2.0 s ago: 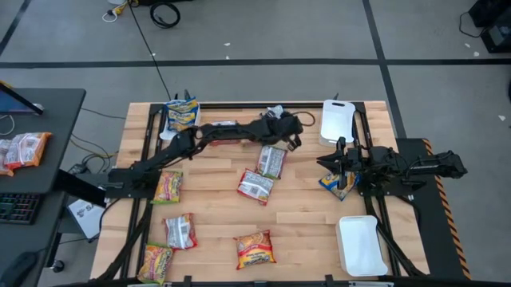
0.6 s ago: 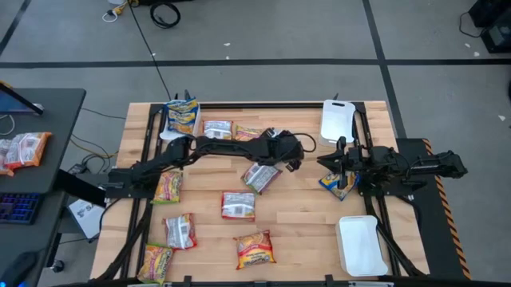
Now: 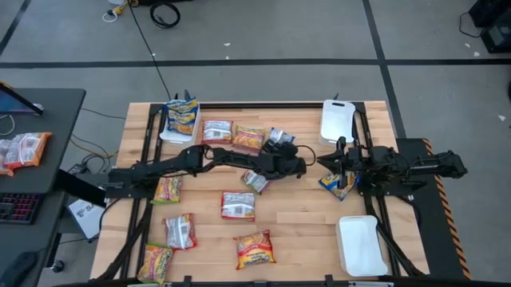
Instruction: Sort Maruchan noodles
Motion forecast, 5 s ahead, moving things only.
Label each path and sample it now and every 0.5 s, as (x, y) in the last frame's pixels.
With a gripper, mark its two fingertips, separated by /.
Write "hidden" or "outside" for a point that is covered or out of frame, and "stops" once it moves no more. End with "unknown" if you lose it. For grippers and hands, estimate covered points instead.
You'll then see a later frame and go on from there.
blue noodle packet: (279, 142) (276, 140) (268, 138) (226, 133) (182, 122) (173, 123) (186, 118) (199, 113) (197, 114) (180, 120) (177, 121)
robot's left gripper: (282, 143)/(291, 149) (279, 146)/(281, 148) (286, 144)/(286, 144) (232, 130)/(232, 131) (180, 115)/(181, 116) (177, 127)/(178, 128) (192, 122)/(192, 123) (204, 115)/(204, 115) (203, 116)/(203, 117) (182, 117)/(183, 117) (193, 123)/(193, 123)

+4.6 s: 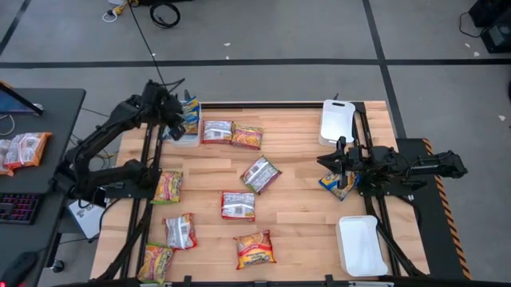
blue noodle packet: (176, 121) (177, 121) (179, 122) (179, 122) (177, 123) (184, 124) (190, 119) (195, 116) (199, 115) (204, 117) (203, 117)
blue noodle packet: (186, 116) (186, 117) (186, 117) (186, 118) (184, 120) (188, 121) (197, 122) (205, 121) (207, 121) (212, 120) (212, 120)
white plastic bin: (184, 124) (184, 124) (184, 124) (184, 124) (182, 124) (187, 125) (196, 127) (203, 124) (207, 124) (210, 121) (210, 121)
red and white noodle packet: (217, 132) (217, 132) (217, 132) (217, 132) (217, 132) (219, 132) (228, 129) (241, 125) (244, 124) stops
pink and yellow noodle packet: (247, 137) (247, 137) (247, 137) (247, 137) (247, 137) (248, 136) (257, 136) (270, 133) (271, 133) stops
robot's left gripper: (184, 120)/(184, 121) (191, 122)/(192, 122) (174, 114)/(177, 116) (174, 114)/(184, 122) (176, 125)/(184, 135) (186, 131)/(187, 134) (199, 124)/(199, 124) (208, 118)/(208, 118) (212, 112)/(212, 112) (218, 121)/(218, 121) (212, 121)/(216, 122)

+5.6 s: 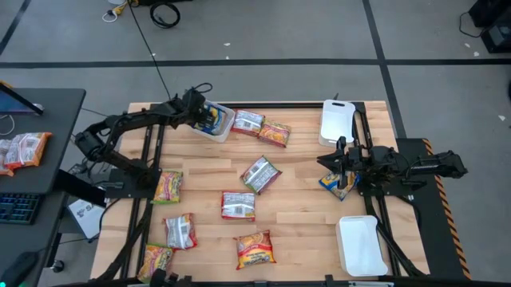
blue noodle packet: (203, 117) (203, 117) (198, 116) (190, 114) stops
blue noodle packet: (212, 120) (211, 120) (207, 121) (200, 121) stops
white plastic bin: (210, 120) (210, 121) (206, 121) (200, 122) stops
robot's left gripper: (197, 115)/(205, 118) (200, 120)/(203, 121) (195, 110)/(195, 110) (189, 118)/(189, 118) (187, 112)/(192, 115) (202, 120)/(207, 125) (231, 143)/(233, 149) (233, 189)/(231, 197) (227, 197)/(226, 205) (228, 188)/(228, 196) (227, 184)/(228, 192)
robot's right gripper: (317, 160)/(317, 158) (317, 160)/(317, 158) (317, 160)/(317, 158) (317, 160)/(317, 158) (317, 160)/(317, 158) (317, 160)/(317, 158) (317, 160)/(317, 158) (317, 160)/(317, 158) (317, 159)/(317, 156) (312, 168)/(312, 168) (344, 180)/(344, 180)

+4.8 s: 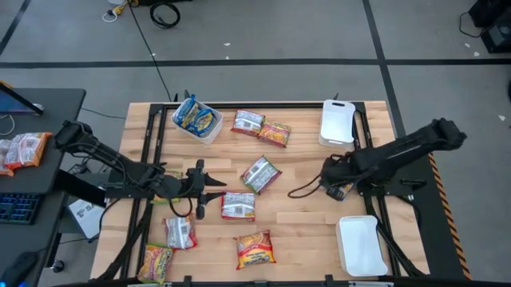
blue noodle packet: (339, 182) (320, 188) (296, 195) (290, 195) (289, 193) (290, 196) (289, 199) (282, 186) (272, 168) (208, 111) (203, 118)
robot's left gripper: (227, 185)/(228, 192) (232, 188)/(233, 195) (252, 196)/(253, 204) (271, 198)/(273, 204) (279, 191)/(282, 197) (283, 178)/(286, 184) (288, 195)/(290, 201) (285, 192)/(287, 196) (267, 172)/(267, 172) (210, 106)/(210, 106) (205, 112)/(205, 112)
robot's right gripper: (336, 179)/(336, 179) (315, 192)/(315, 192) (322, 204)/(322, 204) (303, 200)/(303, 200) (297, 200)/(297, 200) (300, 204)/(300, 204) (299, 202)/(299, 201) (298, 203)/(298, 197) (303, 207)/(304, 201) (296, 210)/(297, 204) (299, 217)/(301, 210)

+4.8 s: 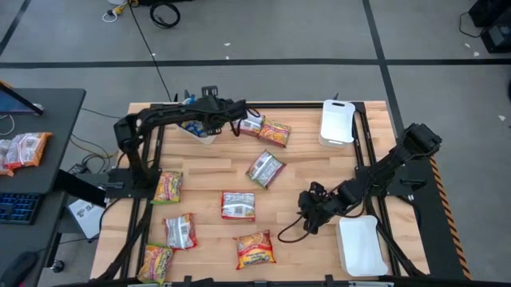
blue noodle packet: (188, 112) (188, 112) (188, 112) (189, 114) (190, 116) (190, 118) (189, 119) (191, 124) (192, 129) stops
blue noodle packet: (204, 117) (202, 120) (201, 120) (203, 120) (205, 121) (206, 123) (205, 124) (207, 128) (208, 132) stops
blue noodle packet: (200, 121) hidden hidden hidden (208, 124) (210, 125) (209, 126) (211, 129) (213, 133) (215, 136) hidden
white plastic bin: (198, 122) (198, 122) (198, 122) (200, 122) (203, 123) (204, 124) (203, 125) (204, 129) (204, 134) stops
robot's left gripper: (209, 105)/(209, 105) (206, 117)/(206, 117) (197, 124)/(197, 124) (211, 132)/(211, 134) (217, 123)/(220, 128) (221, 113)/(224, 120) (219, 118)/(221, 124) (231, 125)/(233, 132) (226, 125)/(230, 134) (237, 115)/(243, 126) (239, 136)/(243, 147)

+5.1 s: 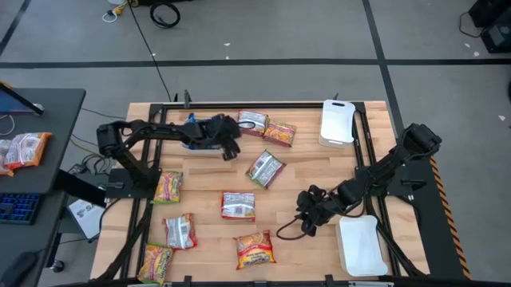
blue noodle packet: (194, 131) (174, 123) stops
blue noodle packet: (208, 132) (191, 120) stops
white plastic bin: (205, 136) (187, 125) stops
pink and yellow noodle packet: (279, 132) (279, 132) (279, 132) (279, 132) (279, 131) (279, 131) (288, 145) (290, 150) stops
robot's left gripper: (232, 131)/(236, 142) (217, 107)/(221, 119) (249, 156)/(249, 170) (253, 178)/(252, 193) (249, 174)/(250, 188) (246, 180)/(246, 194) (247, 183)/(247, 197) (252, 185)/(252, 199) (255, 196)/(252, 210) stops
robot's right gripper: (295, 217)/(296, 211) (295, 216)/(296, 210) (291, 209)/(292, 202) (290, 197)/(291, 190) (283, 151)/(285, 145) (280, 146)/(282, 140) (286, 175)/(287, 169) (292, 142)/(296, 132) (287, 146)/(290, 138) (289, 148)/(293, 141) (288, 148)/(290, 143)

